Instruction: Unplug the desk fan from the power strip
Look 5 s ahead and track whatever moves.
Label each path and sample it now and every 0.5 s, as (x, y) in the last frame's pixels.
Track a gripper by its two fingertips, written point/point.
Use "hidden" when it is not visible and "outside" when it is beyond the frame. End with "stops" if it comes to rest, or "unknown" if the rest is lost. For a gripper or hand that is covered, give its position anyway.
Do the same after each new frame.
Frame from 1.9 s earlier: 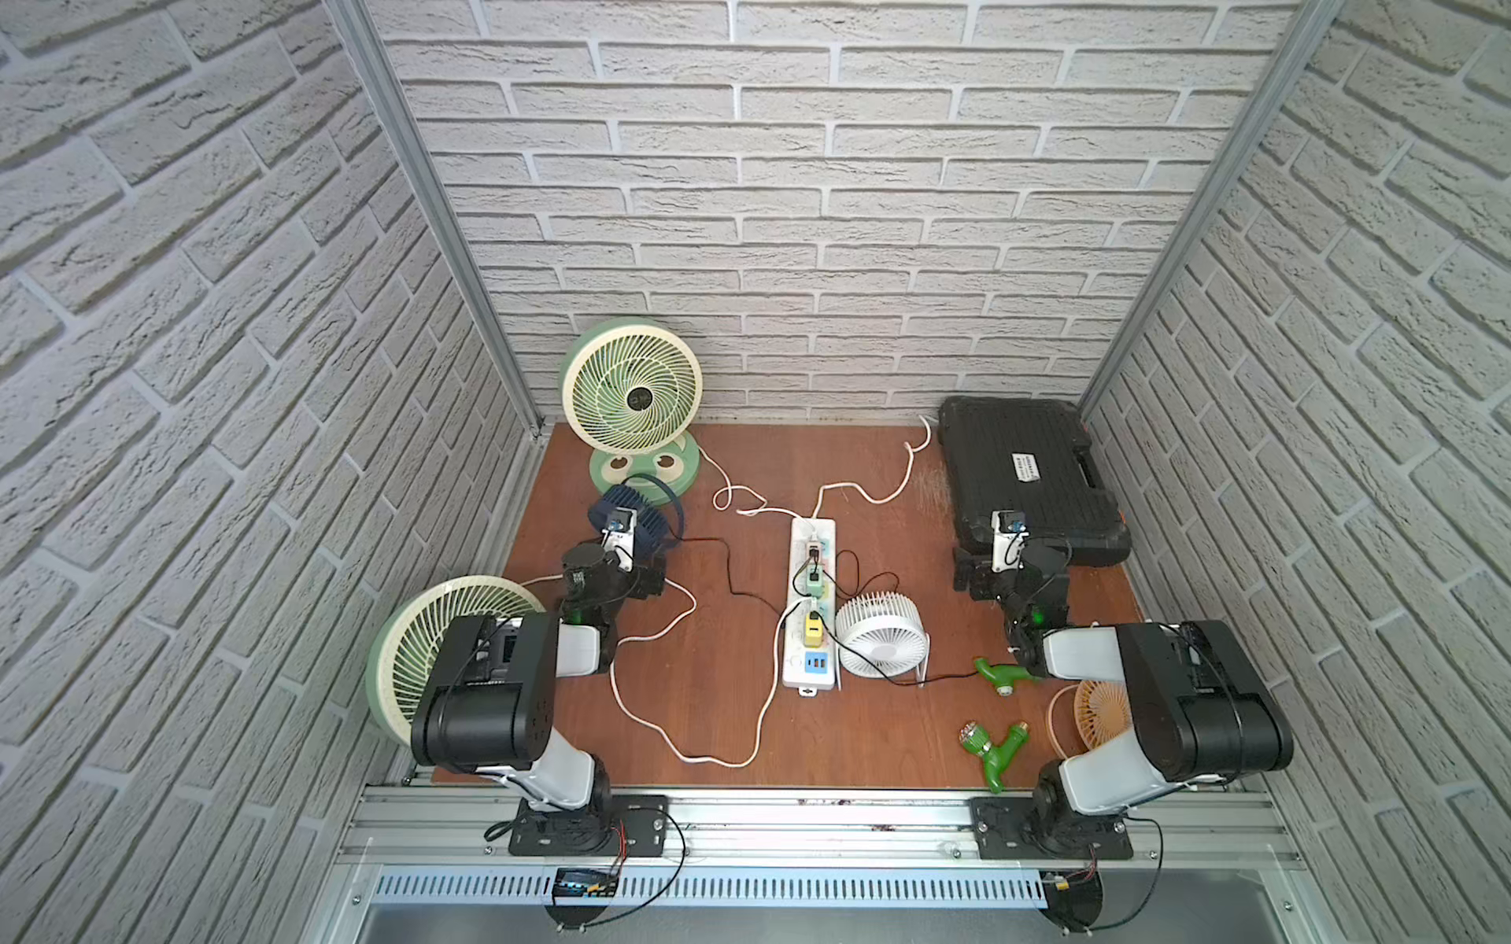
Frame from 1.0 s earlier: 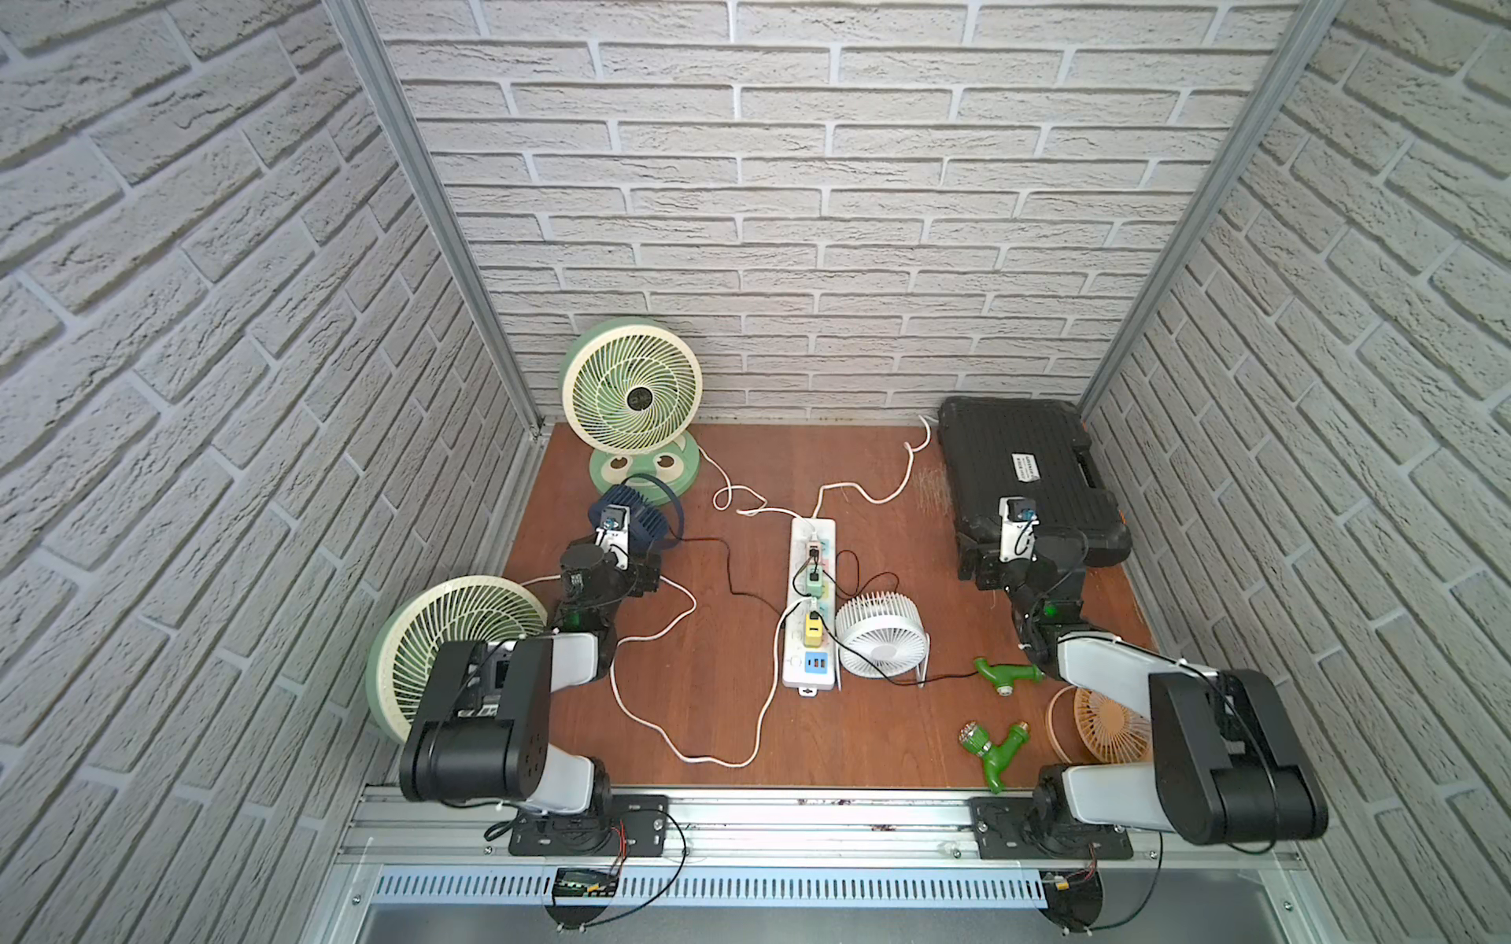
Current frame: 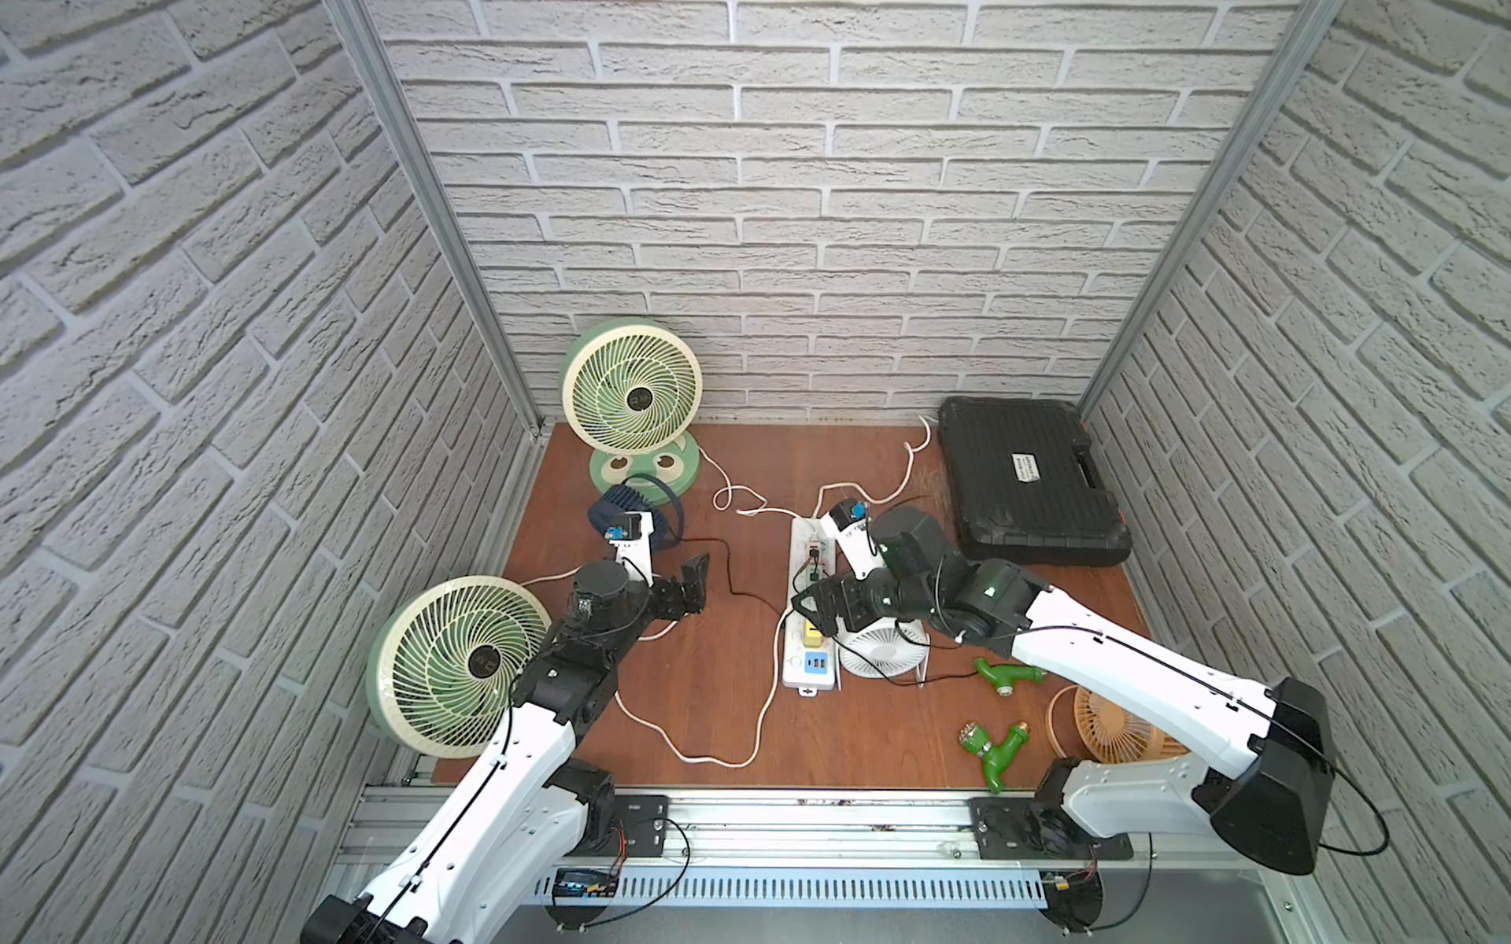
white power strip: (810, 607) (810, 607) (810, 607) (816, 606) (838, 602) stops
small white desk fan: (883, 635) (885, 632) (921, 616) (932, 614) stops
yellow plug adapter: (812, 628) (812, 628) (812, 628) (812, 628) hidden hidden (850, 623) hidden hidden hidden hidden
white fan plug: (807, 602) (807, 602) (807, 602) (814, 601) (838, 599) stops
robot's left gripper: (652, 555)/(705, 551) (664, 577)/(713, 573) (698, 609)/(734, 605) (750, 639)/(771, 640) (813, 641)/(833, 645) (799, 612)/(814, 613) (806, 583)/(807, 582) (833, 601)/(834, 600) (840, 609)/(841, 608) stops
robot's right gripper: (793, 595)/(838, 576) (787, 653)/(834, 643) (844, 621)/(885, 617) (837, 636)/(870, 628) (825, 659)/(850, 651) (845, 646)/(867, 639) (850, 637)/(872, 630) (846, 631)/(868, 624) stops

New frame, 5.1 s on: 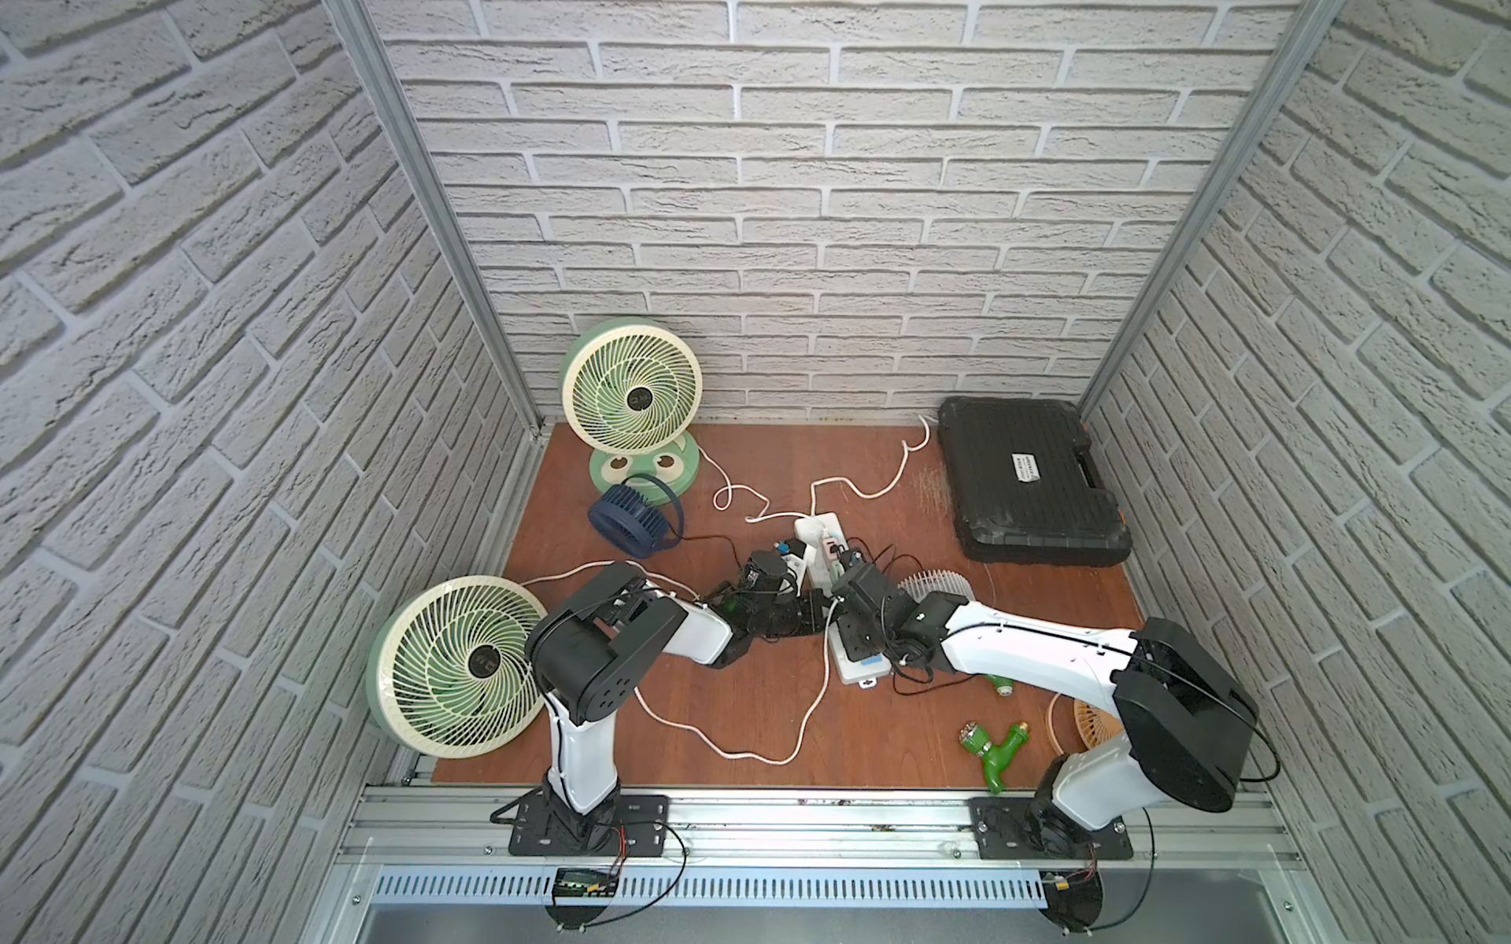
yellow plug adapter: hidden hidden hidden hidden hidden hidden (890, 597) hidden hidden hidden (1022, 630)
robot's left gripper: (844, 613)/(845, 612) (845, 610)/(846, 610) (844, 609)/(845, 609) (844, 609)/(845, 608) (844, 609)/(845, 608) (844, 608)/(845, 608) (841, 607)/(841, 606) (834, 610)/(835, 610) (821, 612)/(822, 611) (811, 601)/(812, 601) (798, 590)/(799, 590)
robot's right gripper: (845, 620)/(861, 615) (845, 619)/(862, 614) (846, 619)/(862, 615) (845, 618)/(862, 614) (847, 617)/(864, 613) (851, 613)/(868, 610) (861, 611)/(878, 607) (947, 570)/(965, 570) (1011, 586)/(1027, 594) (1004, 605)/(1021, 613) (987, 581)/(1018, 591)

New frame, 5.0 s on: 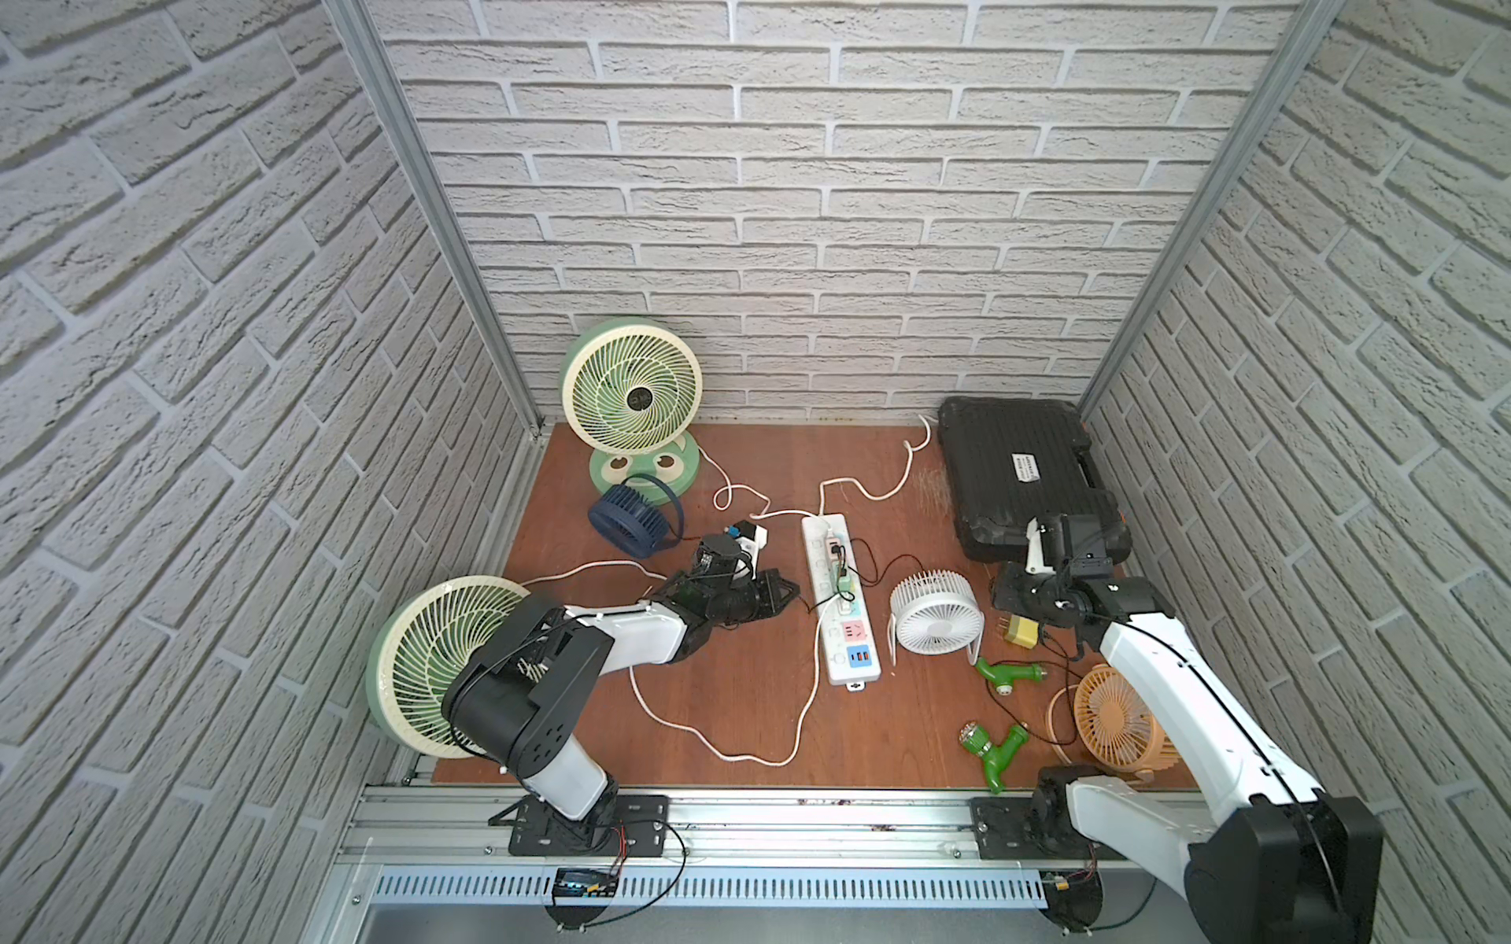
robot's left gripper: (798, 590)/(799, 590) (804, 577)/(805, 577) (810, 588)/(811, 587) (819, 591)/(820, 591) (823, 595)/(824, 595) stops
robot's right gripper: (987, 581)/(1018, 591) (902, 594)/(926, 590) (841, 616)/(857, 610) (833, 602)/(844, 600) stops

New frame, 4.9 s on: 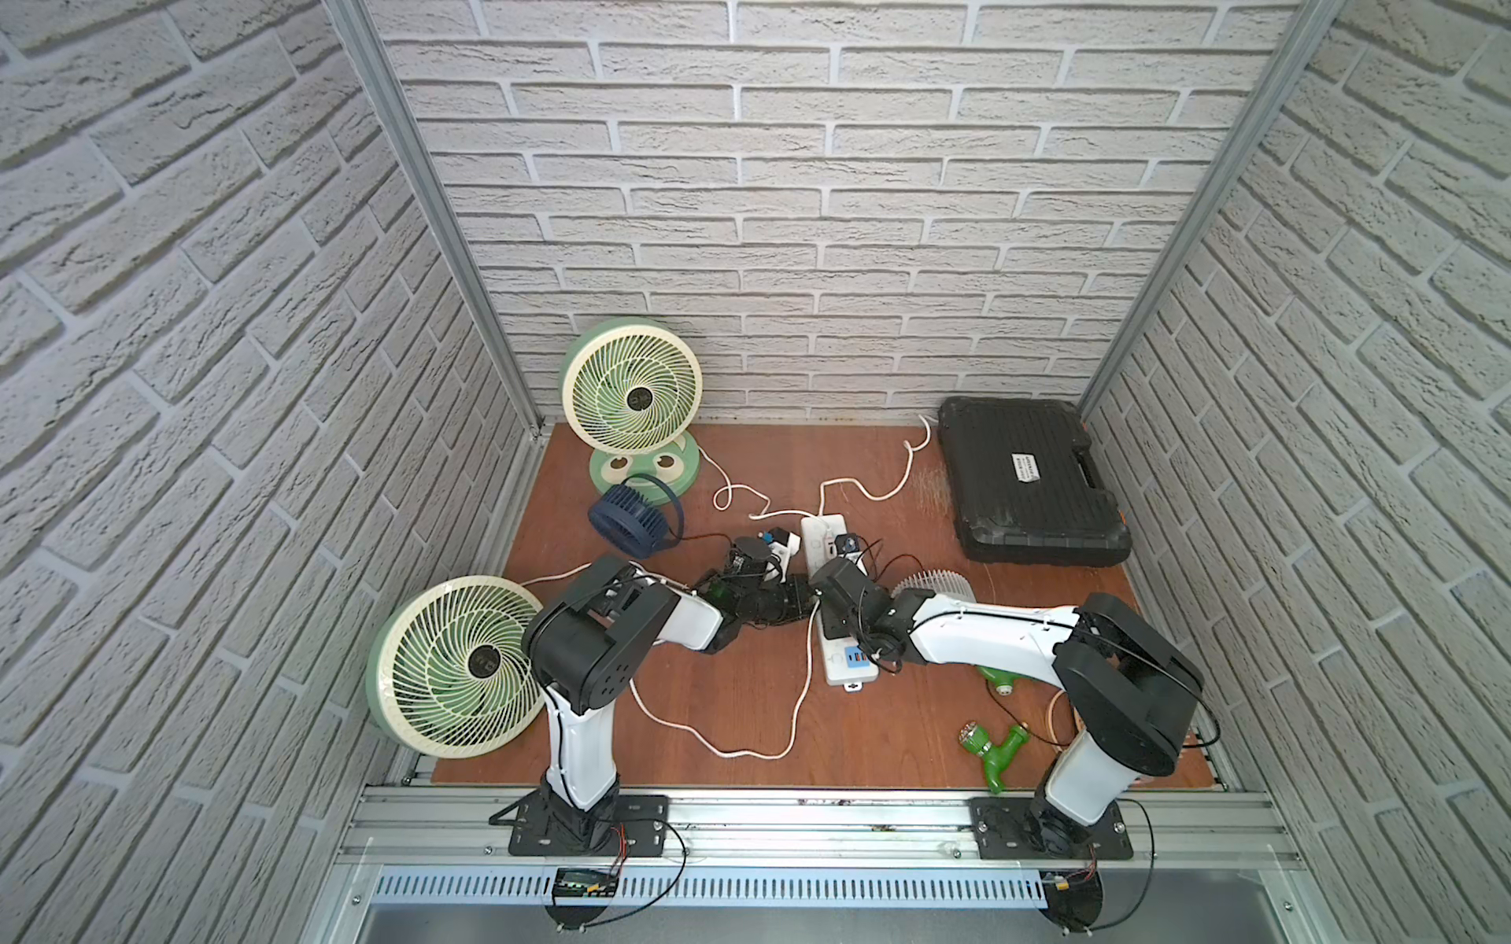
white fan plug: hidden hidden hidden hidden hidden hidden hidden (837, 594) (844, 591) (829, 585) (770, 562)
robot's left gripper: (832, 599)/(833, 599) (831, 599)/(833, 599) (831, 599)/(832, 599) (832, 598)/(833, 598) (832, 596)/(833, 596) (831, 595)/(832, 595) (831, 595)/(832, 595) (831, 595)/(833, 594) (830, 595)/(830, 594) (796, 562)/(796, 562) (722, 539)/(723, 539)
robot's right gripper: (834, 596)/(842, 595) (835, 596)/(843, 595) (837, 599)/(845, 598) (837, 600)/(846, 599) (839, 600)/(848, 599) (837, 599)/(846, 598) (838, 597)/(847, 596) (841, 595)/(849, 595) (846, 595)/(855, 594) (831, 610)/(839, 608) (752, 573)/(759, 571)

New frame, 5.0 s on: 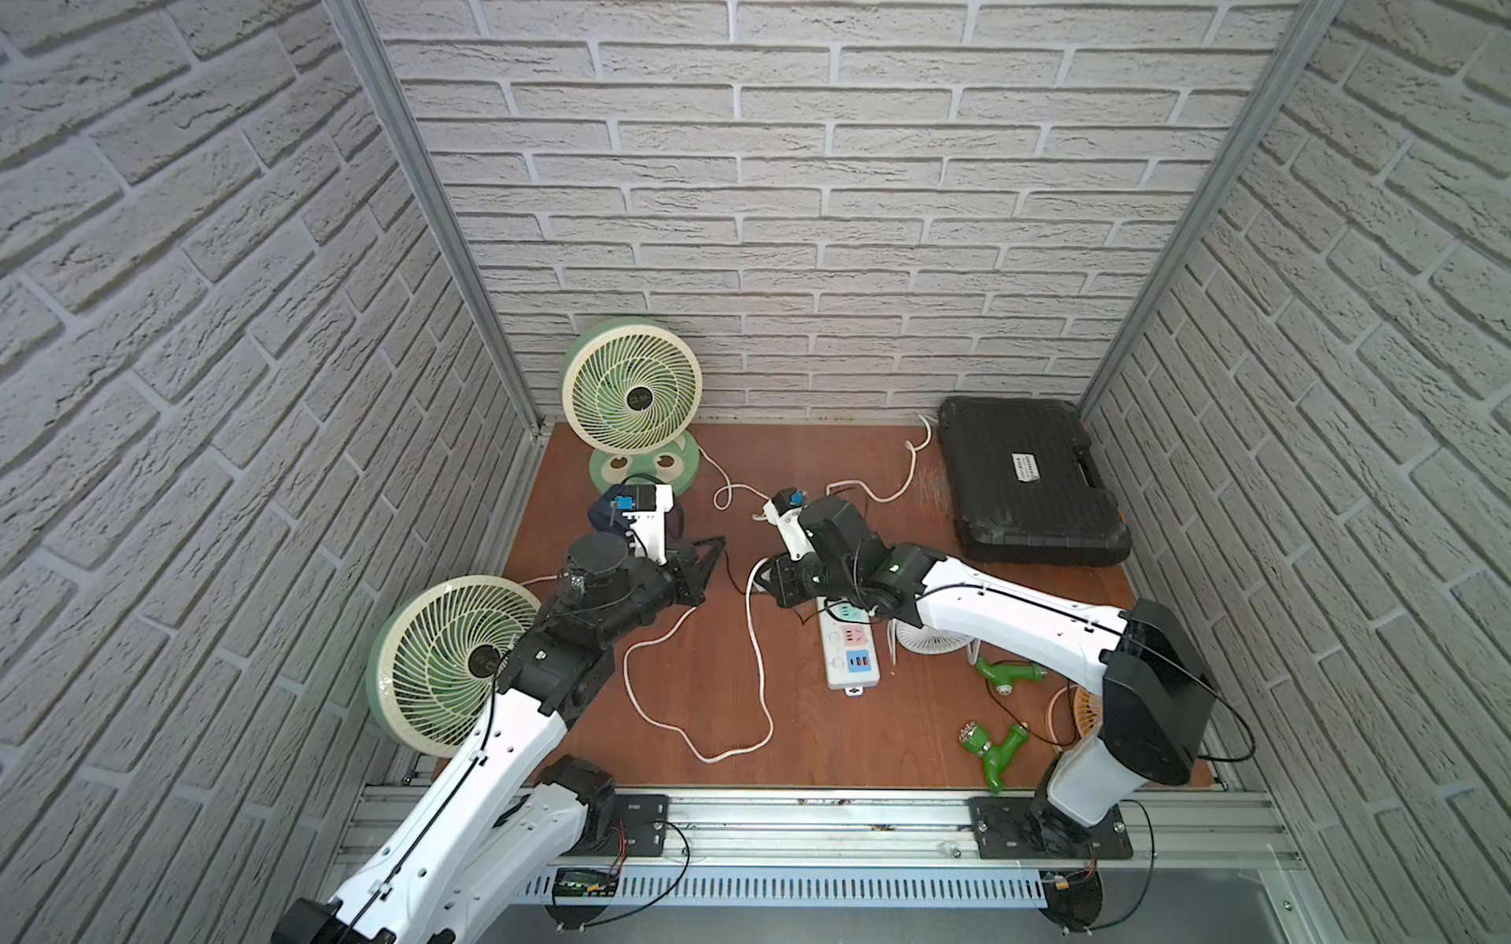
white fan plug: (770, 562) hidden hidden (682, 614) (682, 614) (682, 614) hidden hidden hidden hidden hidden
robot's left gripper: (722, 539)/(723, 538) (705, 552)/(706, 552) (706, 556)/(707, 556) (717, 556)/(718, 556) (743, 563)/(744, 563) (753, 563)/(754, 563) (760, 567)/(761, 567) (768, 574)/(769, 574) (802, 580)/(803, 579) (823, 576)/(824, 576) (830, 579)/(830, 579)
robot's right gripper: (752, 573)/(759, 571) (681, 585)/(688, 583) (666, 609)/(687, 602) (722, 572)/(748, 563) (834, 557)/(849, 554) (853, 579)/(866, 576) (829, 587)/(857, 582) stops

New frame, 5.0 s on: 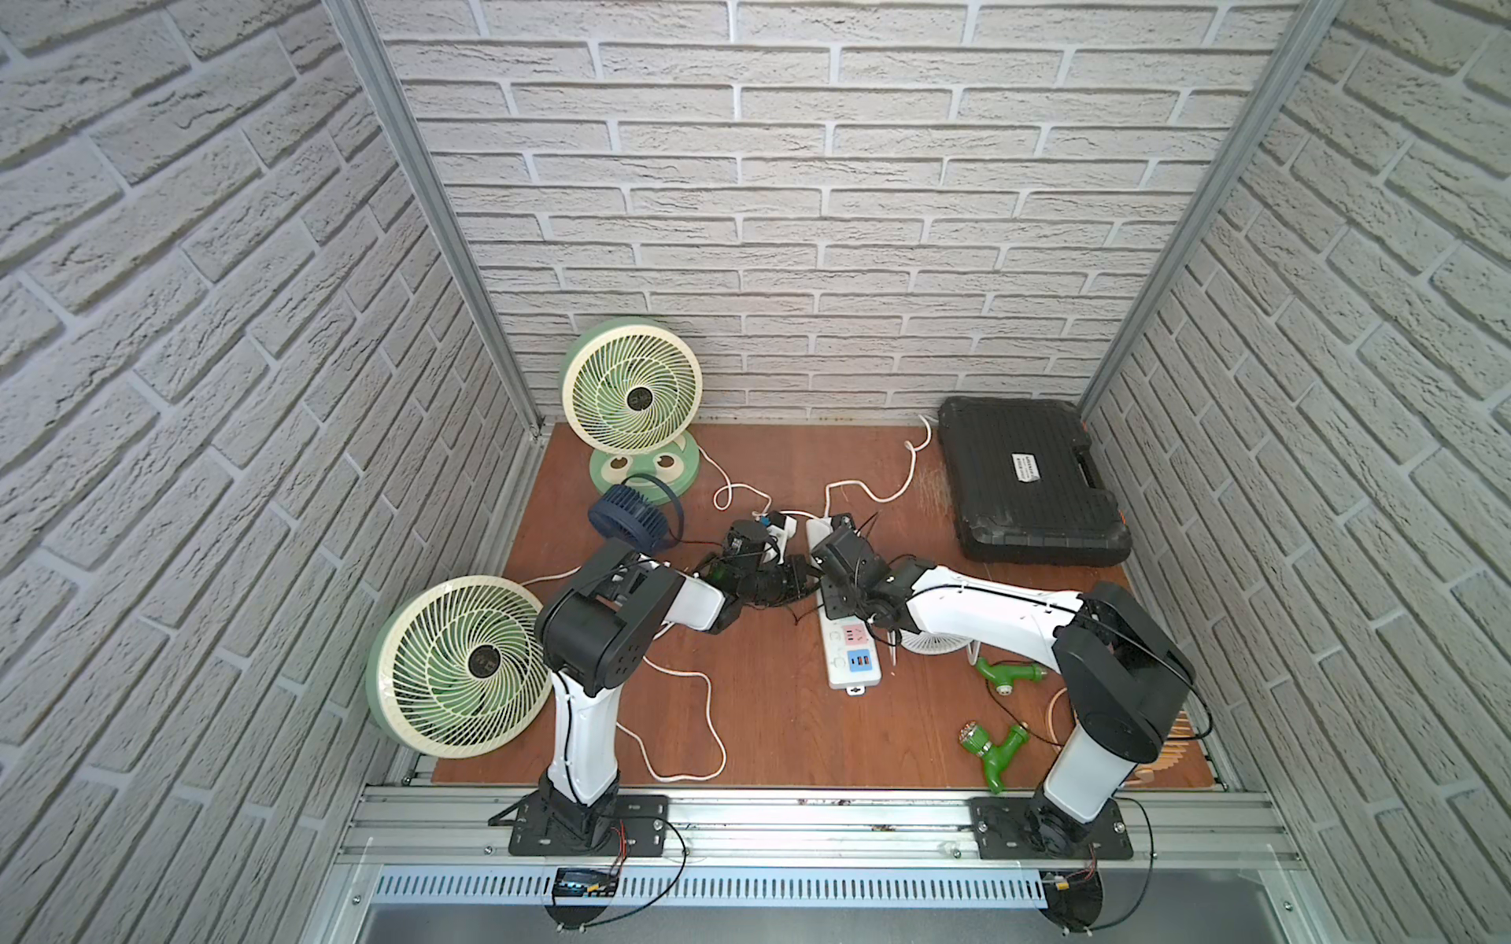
robot's left gripper: (830, 579)/(830, 579) (829, 579)/(830, 579) (829, 579)/(830, 579) (829, 578)/(830, 578) (829, 578)/(830, 577) (830, 578)/(830, 577) (830, 578)/(830, 577) (830, 578)/(830, 577) (830, 578)/(830, 577) (818, 583)/(819, 582) (800, 571)/(800, 571)
robot's right gripper: (831, 583)/(847, 580) (829, 583)/(845, 580) (829, 584)/(845, 581) (828, 584)/(844, 581) (831, 582)/(847, 580) (832, 585)/(848, 584) (836, 587)/(852, 586) (835, 585)/(851, 584) (848, 569)/(864, 567) (894, 530)/(911, 531) (939, 513)/(955, 517)

